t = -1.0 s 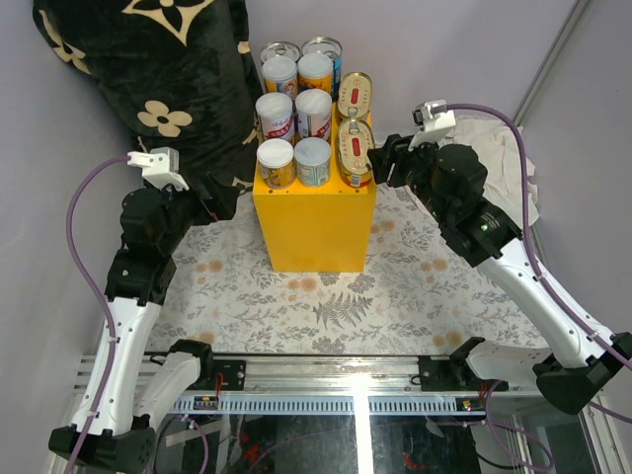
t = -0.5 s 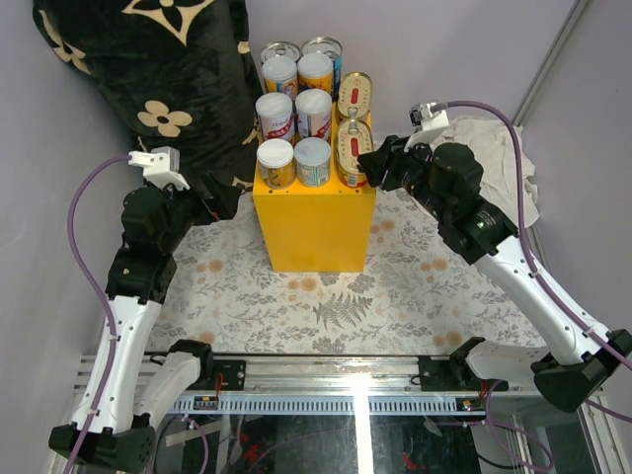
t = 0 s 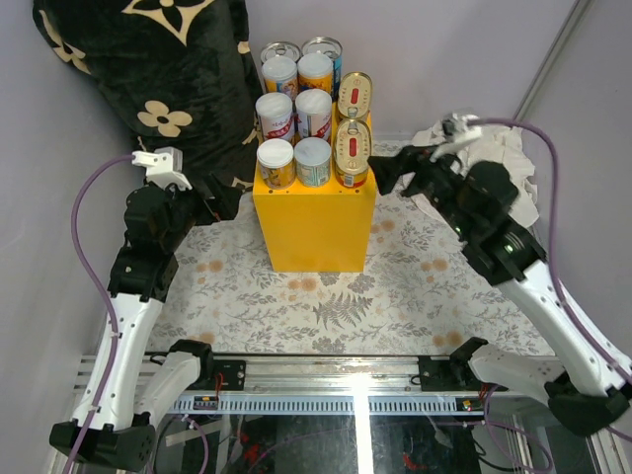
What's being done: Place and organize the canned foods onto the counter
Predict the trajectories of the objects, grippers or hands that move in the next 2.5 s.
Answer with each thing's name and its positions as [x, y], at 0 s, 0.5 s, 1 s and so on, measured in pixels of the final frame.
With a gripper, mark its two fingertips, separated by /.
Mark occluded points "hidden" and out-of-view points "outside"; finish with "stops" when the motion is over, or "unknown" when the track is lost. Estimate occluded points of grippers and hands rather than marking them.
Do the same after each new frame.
robot's left gripper: [206, 192]/[239, 188] [197, 212]/[231, 210] [207, 214]/[240, 214] stops
robot's right gripper: [369, 156]/[402, 148] [402, 225]/[439, 222] [426, 228]/[457, 237] stops

